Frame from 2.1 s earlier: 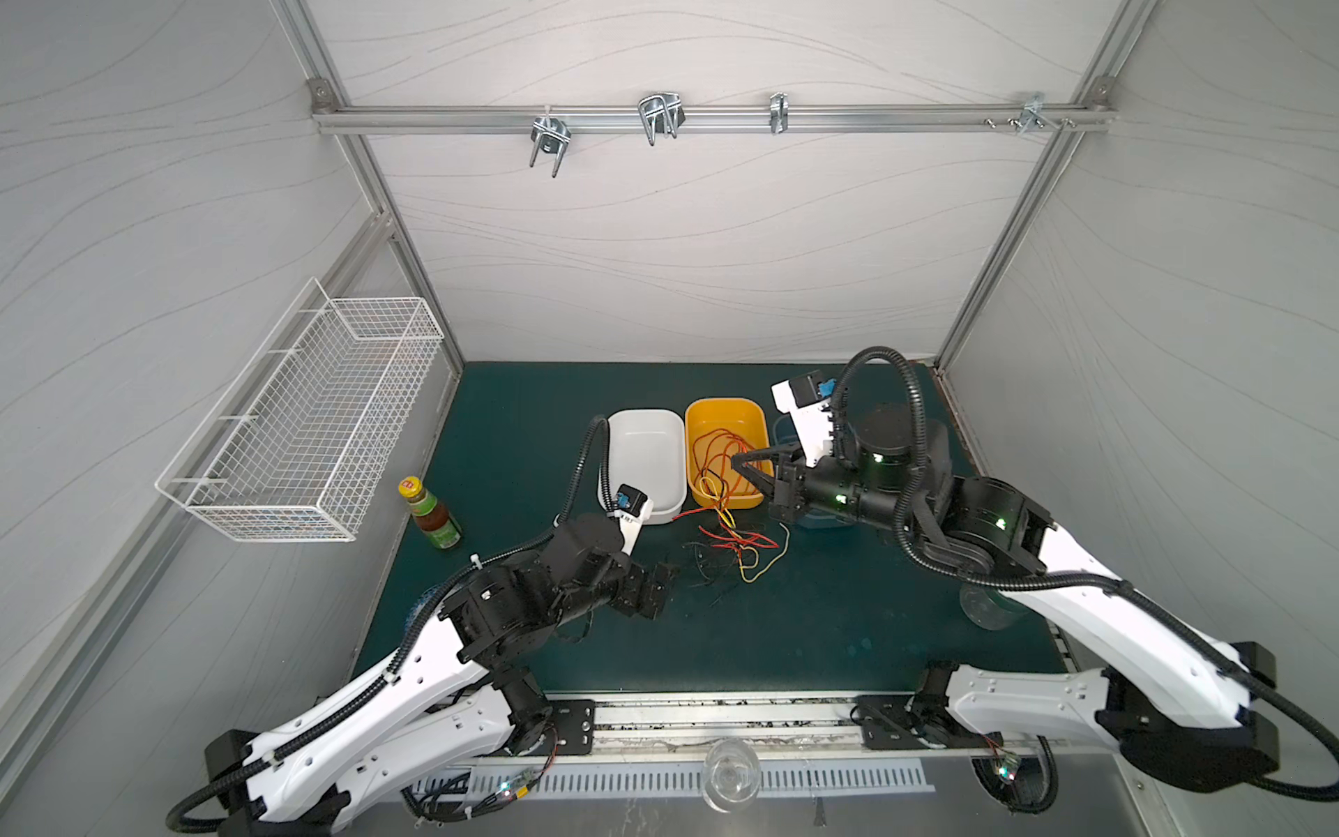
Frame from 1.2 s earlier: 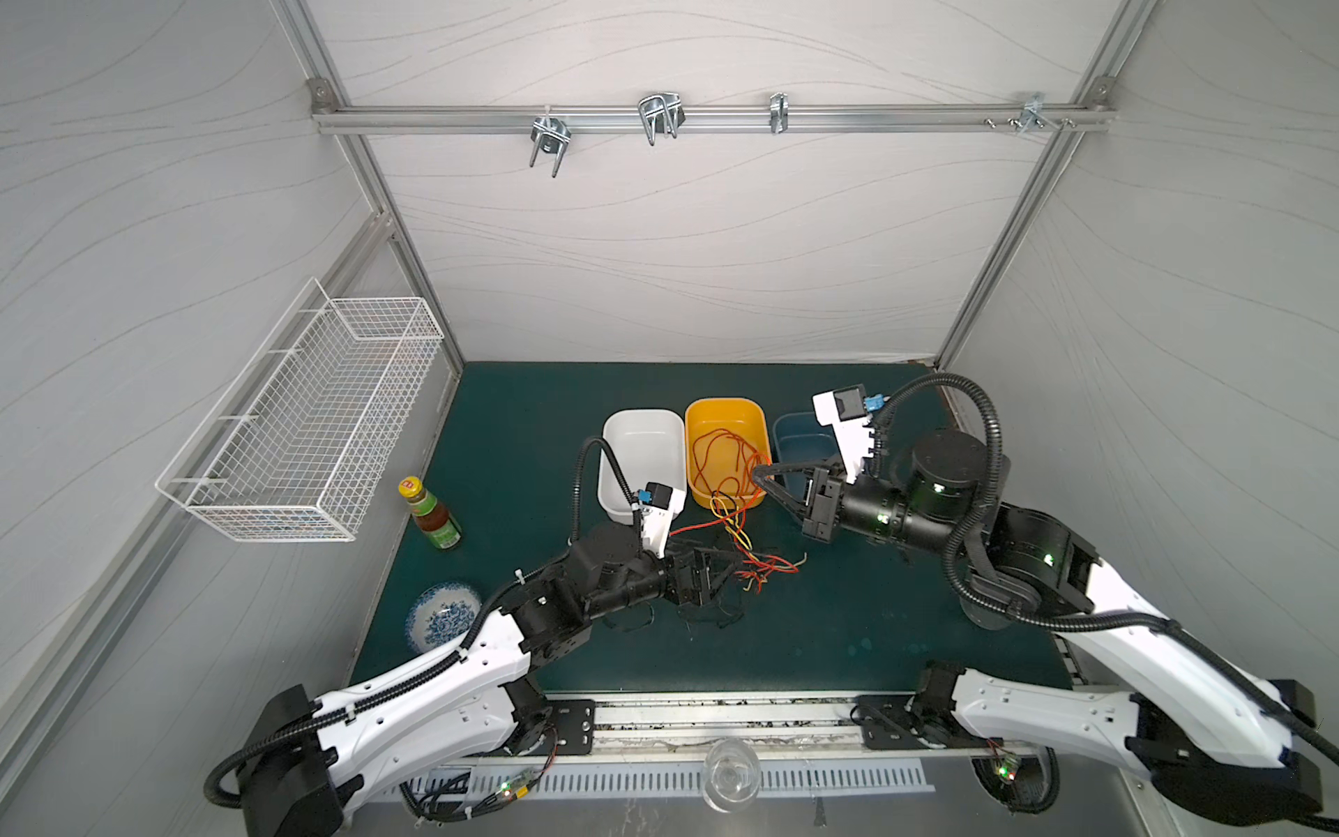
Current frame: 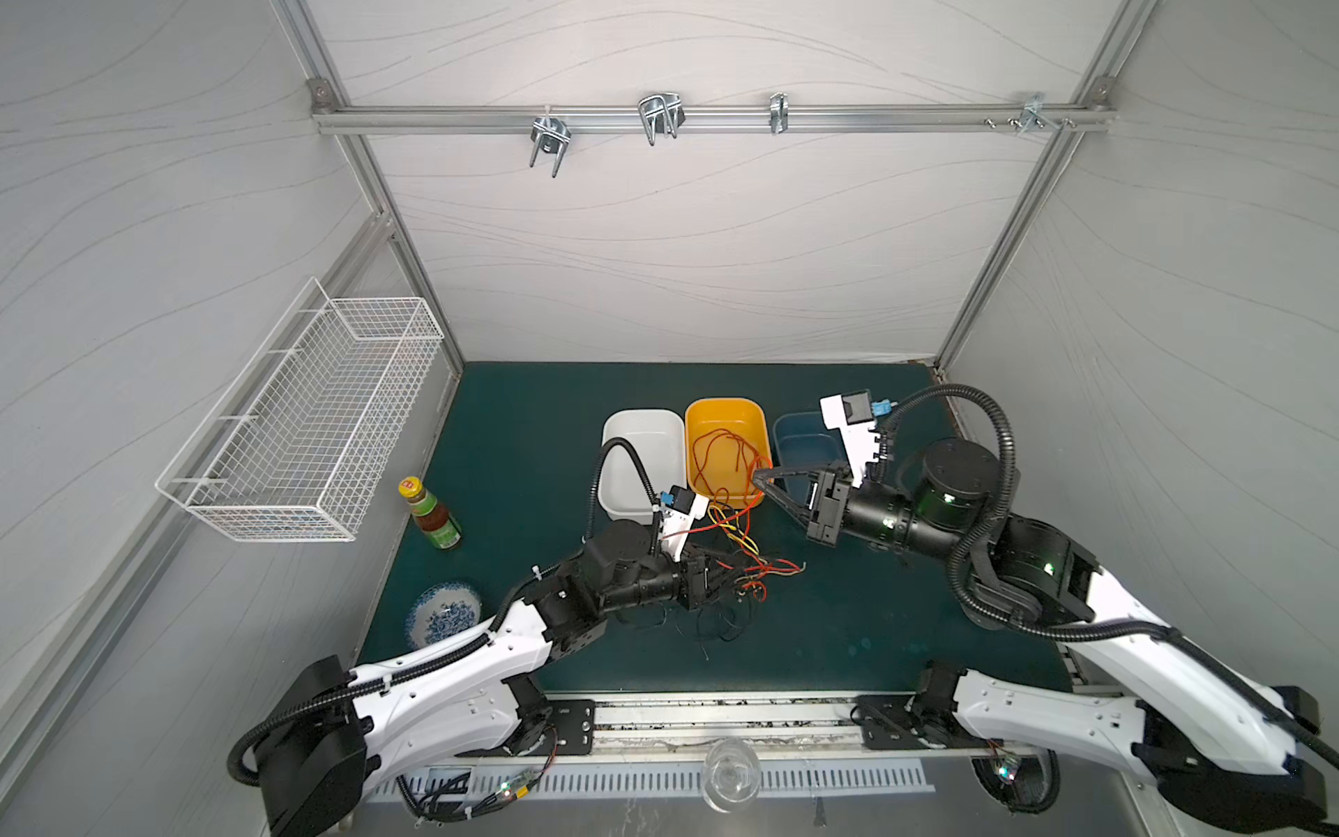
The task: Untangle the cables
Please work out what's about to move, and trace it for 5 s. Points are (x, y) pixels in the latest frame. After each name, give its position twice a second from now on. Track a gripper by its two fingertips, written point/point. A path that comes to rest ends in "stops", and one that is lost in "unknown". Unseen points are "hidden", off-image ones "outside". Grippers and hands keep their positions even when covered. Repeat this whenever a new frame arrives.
long red cable: (734, 521) (778, 498) (796, 525) (779, 553) (780, 573) (778, 607) (778, 605) (778, 596) (781, 551) (784, 503) (787, 454)
short red cable: (761, 571) (739, 584) (718, 617) (700, 603) (706, 597) (724, 615) (725, 615) (728, 613) (725, 616) stops
yellow cable: (730, 525) (713, 531) (764, 548) (766, 558) (773, 573) (787, 609) (788, 611) (785, 613) (774, 600) (762, 587) (751, 573)
yellow cable: (745, 565) (728, 586) (687, 621) (665, 613) (668, 601) (682, 596) stops
black cable: (722, 594) (718, 611) (694, 623) (674, 632) (682, 628) (699, 628) (699, 628) (699, 628) (691, 630) (682, 632) (674, 634)
black cable: (724, 613) (724, 644) (711, 665) (705, 654) (711, 644) (732, 636) (732, 636) (730, 636) stops
left gripper: (747, 569)/(741, 575) (720, 580)/(713, 588) (683, 578)/(678, 588) (677, 547)/(673, 555) (702, 515)/(697, 523) (729, 498)/(725, 507) (730, 501)/(726, 509) (722, 502)/(718, 511) (711, 517)/(704, 532) (698, 534)/(690, 555) (686, 550)/(676, 577)
right gripper: (753, 475)/(755, 483) (835, 467)/(829, 479) (874, 483)/(870, 493) (872, 519)/(868, 532) (836, 536)/(834, 550) (775, 541)/(779, 559) (744, 555)/(752, 571) (757, 540)/(761, 555) (764, 493)/(767, 505) (771, 444)/(774, 455) (778, 396)/(780, 404)

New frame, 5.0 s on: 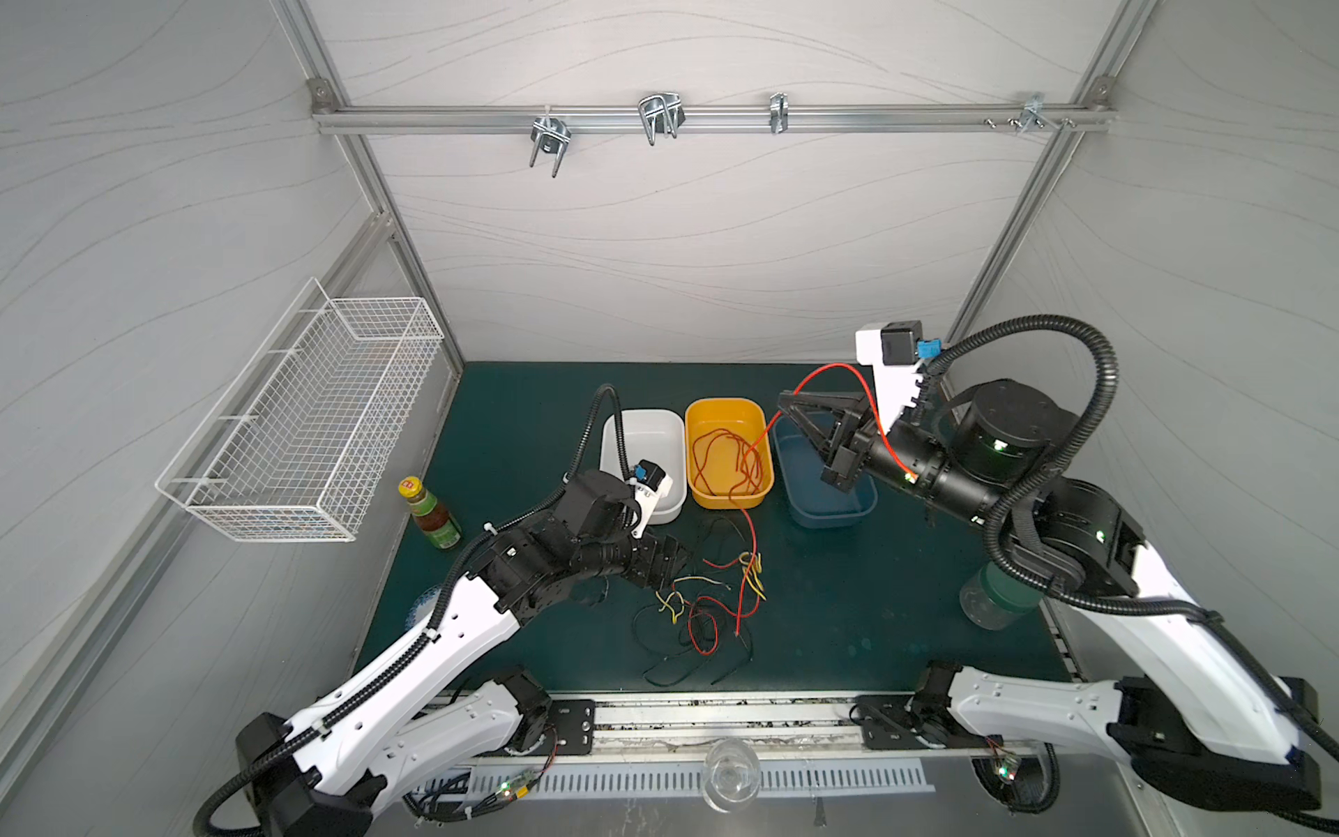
long red cable: (787, 454) (782, 427) (754, 412) (760, 402) (749, 421) (734, 434) (728, 451) stops
yellow cable: (751, 573) (780, 594) stops
left gripper: (686, 550)/(676, 578) (684, 551)/(674, 577) (644, 516)/(636, 545) stops
right gripper: (778, 395)/(780, 404) (779, 364)/(781, 372) (746, 344)/(748, 353) (749, 320)/(752, 329) (731, 347)/(736, 356) (717, 376)/(723, 385) (713, 414)/(719, 421) (717, 436)/(723, 442) (719, 451)/(725, 457) (724, 445)/(730, 451) (724, 431)/(730, 437)

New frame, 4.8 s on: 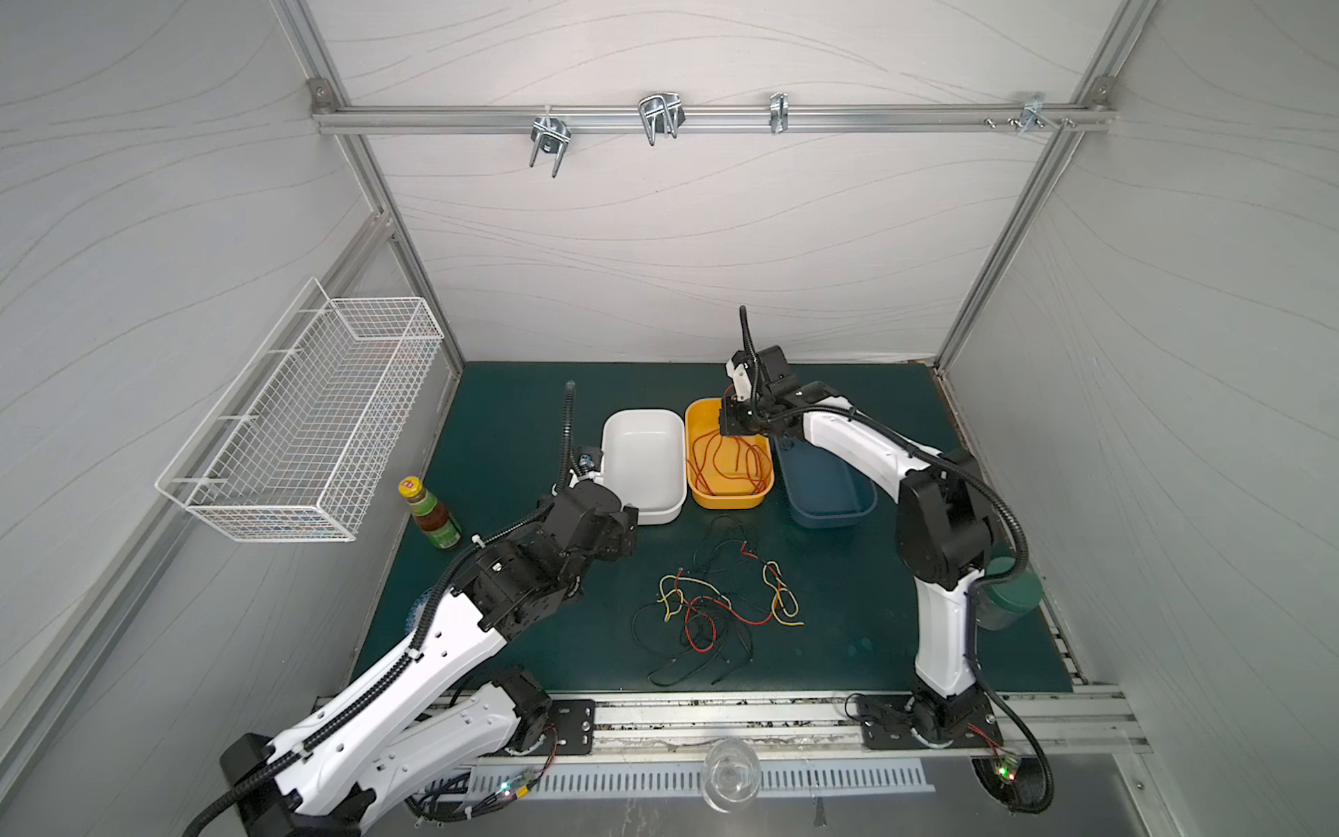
right gripper: (724, 425)/(730, 431) (723, 436)/(729, 442) (720, 423)/(726, 430) (713, 398)/(719, 406) (681, 398)/(685, 408) (657, 435)/(663, 441) (648, 440)/(655, 447) (647, 437)/(653, 443) (646, 433)/(653, 439) (638, 437)/(644, 444) (695, 421)/(701, 427)

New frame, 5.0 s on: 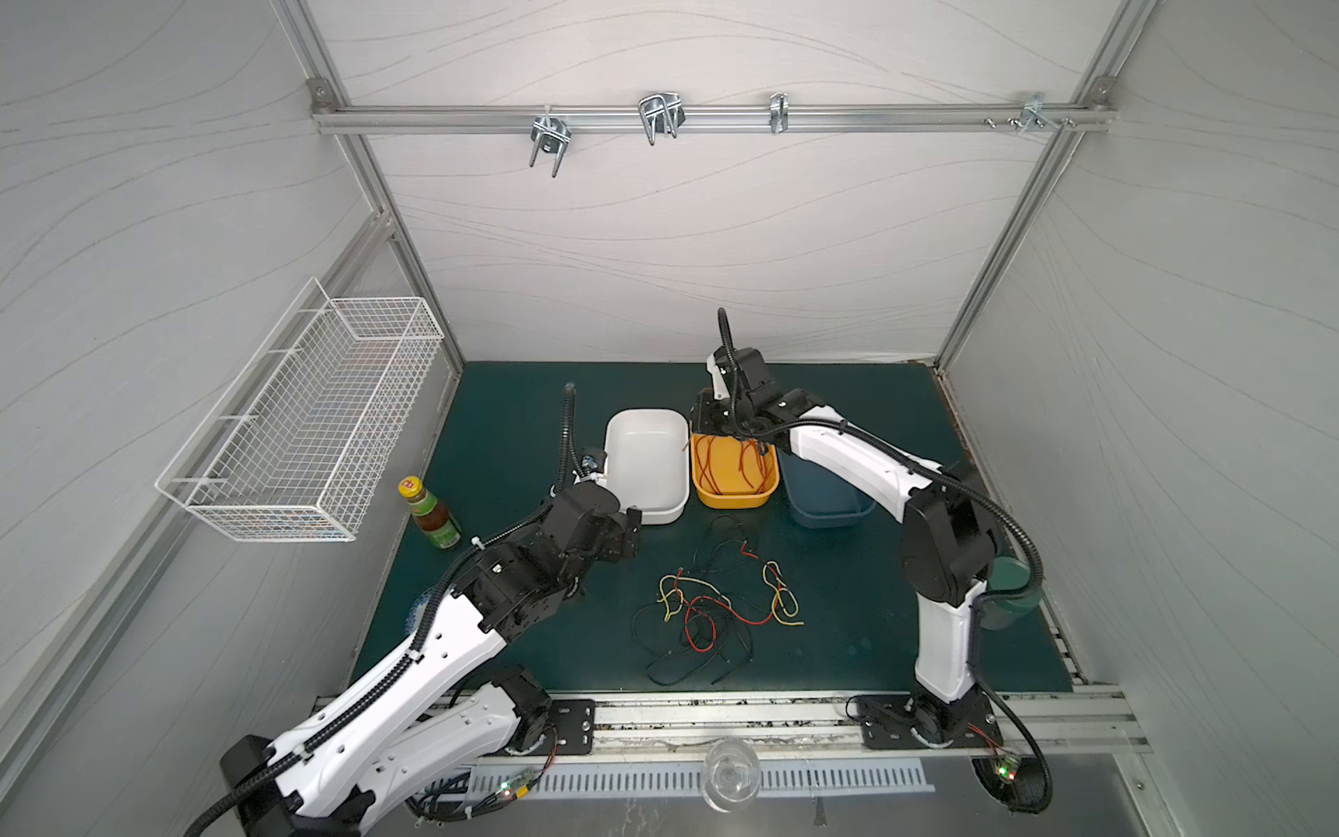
short red cable: (720, 619) (720, 619) (720, 619) (720, 619) (720, 619) (720, 619) (720, 619) (720, 618) (721, 591) (733, 551) (743, 569)
yellow cable: (686, 594) (686, 594) (686, 594) (686, 594) (686, 594) (686, 594) (686, 594) (689, 593) (700, 570) (722, 521) (728, 519)
black cable: (674, 634) (674, 634) (674, 634) (674, 634) (674, 634) (674, 634) (674, 634) (674, 633) (676, 617) (684, 590) (688, 588)
black cable: (720, 634) (720, 634) (720, 634) (720, 634) (720, 634) (720, 634) (720, 634) (720, 633) (717, 622) (705, 598) (707, 598)
left gripper: (640, 513)/(634, 540) (640, 513)/(634, 540) (640, 513)/(634, 540) (641, 513)/(634, 540) (658, 538)/(648, 564) (684, 580)/(672, 605) (693, 609)/(679, 631) (684, 609)/(672, 621) (689, 583)/(681, 589) (697, 542)/(689, 547) (705, 548)/(697, 555)
right gripper: (695, 421)/(701, 427) (709, 436)/(715, 443) (713, 444)/(719, 452) (709, 432)/(717, 445) (756, 461)/(764, 483) (817, 519)/(828, 549) (841, 547)/(858, 583) (841, 548)/(860, 586) (840, 549)/(859, 587) (821, 554)/(844, 595) (778, 544)/(801, 578)

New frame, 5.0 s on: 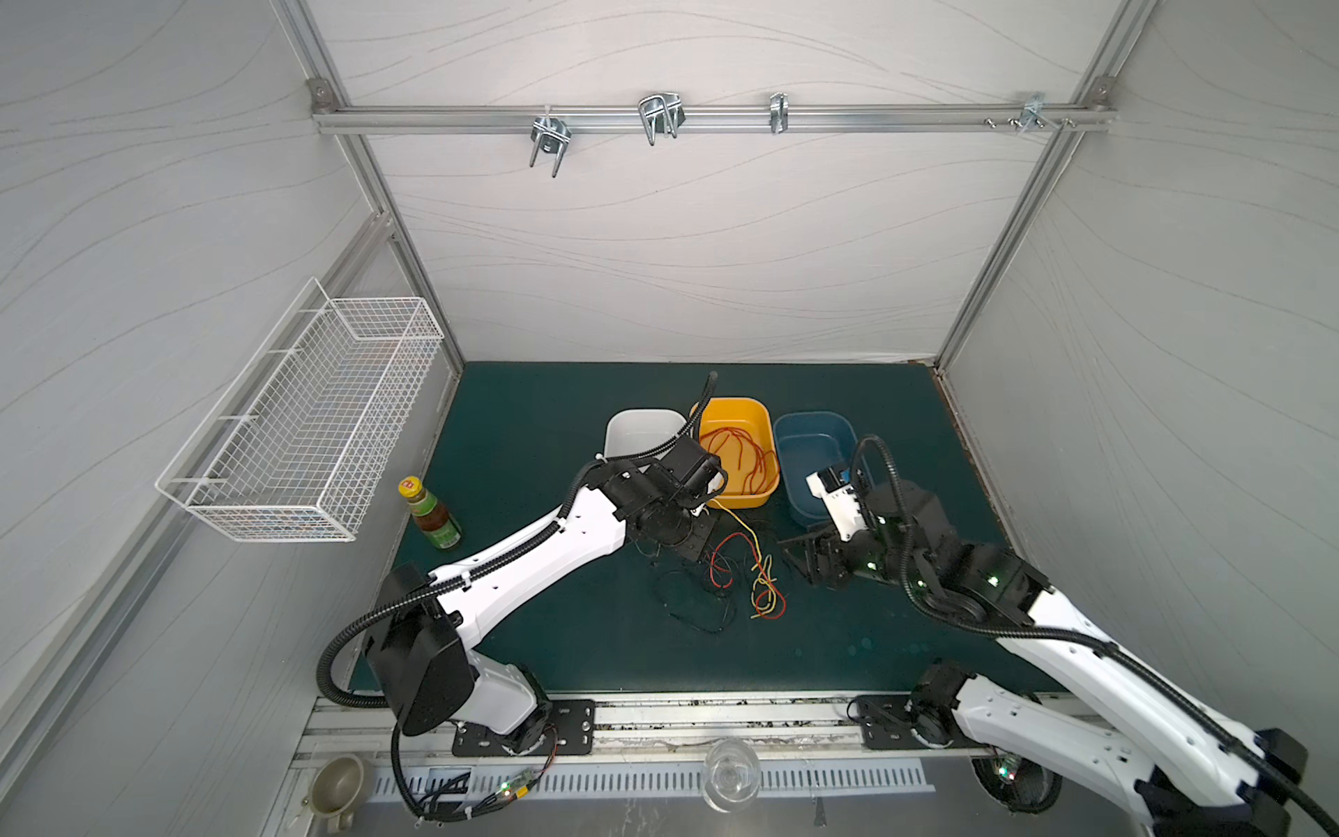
short red cable: (743, 569) (745, 574) (748, 576) (756, 570) (771, 578) (769, 596) (776, 611) (776, 590) stops
yellow cable: (728, 519) (729, 520) (733, 519) (744, 508) (757, 515) (759, 525) (759, 527) (764, 513) stops
black cable: (688, 588) (691, 589) (694, 590) (700, 588) (704, 588) (710, 591) (711, 592) (713, 586) stops
left gripper: (705, 548)/(697, 555) (703, 553)/(694, 559) (701, 556)/(692, 563) (699, 555)/(691, 563) (700, 556)/(690, 568) (701, 555)/(689, 578) (707, 559)/(693, 584) (707, 567)/(686, 598) (722, 582)/(701, 609) (726, 574)/(708, 600) (726, 562)/(713, 583)
right gripper: (778, 544)/(801, 578) (757, 541)/(775, 571) (743, 536)/(754, 560) (755, 525)/(760, 538) (766, 530)/(768, 539) (771, 542)/(773, 550) (772, 544)/(774, 552) (774, 529)/(776, 536) stops

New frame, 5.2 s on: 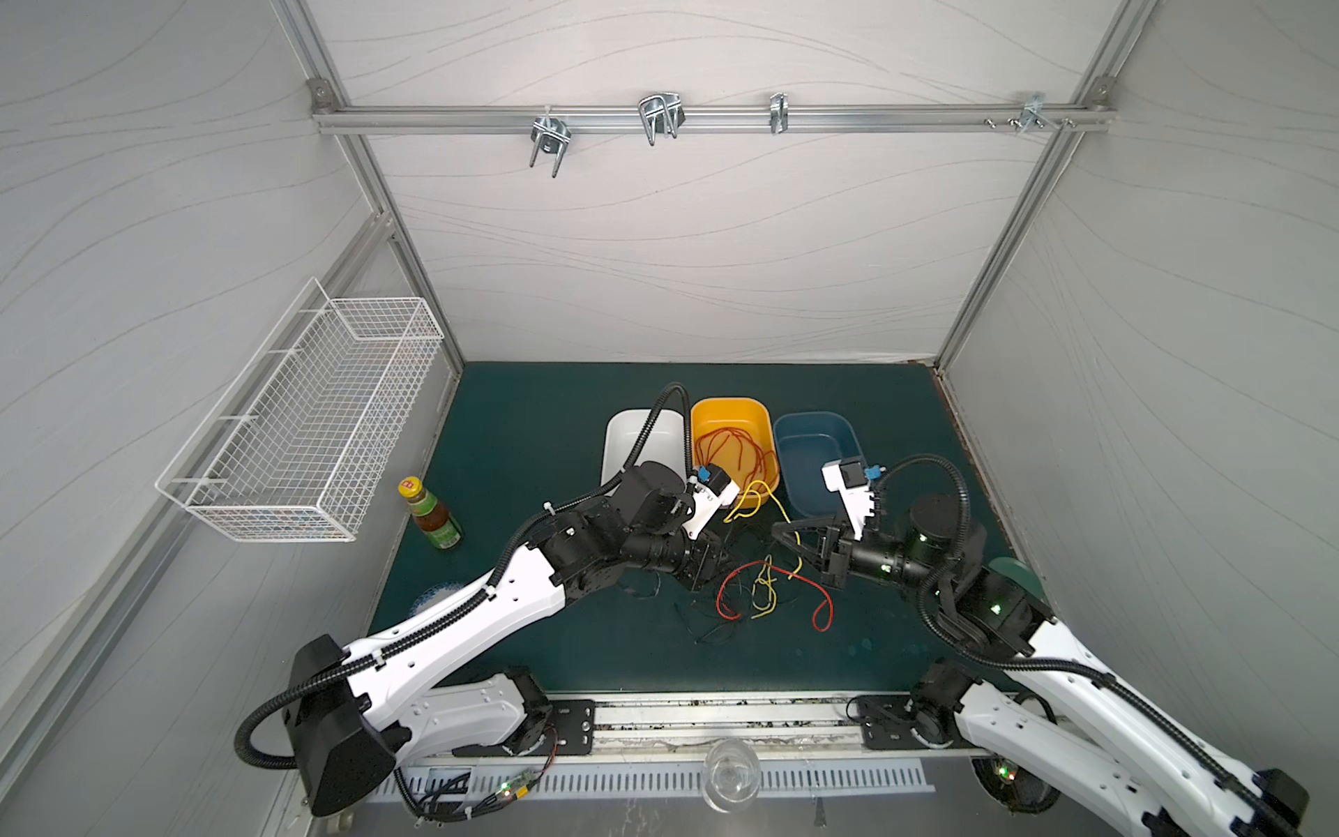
yellow cable: (761, 511) (783, 502) (795, 529) (814, 508) (859, 488) (871, 499) stops
black cable: (713, 573) (716, 552) (703, 485) (669, 465) (654, 464) (660, 462) (643, 471) (646, 476) stops
black cable: (726, 592) (732, 578) (734, 565) stops
left gripper: (724, 557)/(713, 573) (707, 555)/(701, 565) (680, 502)/(676, 511) (669, 475)/(665, 483) (657, 442)/(653, 450) (663, 434)/(660, 442) (659, 440)/(655, 451) (670, 452)/(665, 463) (673, 452)/(669, 468) (671, 441)/(667, 462) (667, 427)/(663, 450)
right gripper: (772, 525)/(774, 534) (793, 517)/(795, 525) (812, 542)/(814, 550) (824, 525)/(826, 534) (864, 505)/(866, 513) (879, 518)/(881, 526) stops

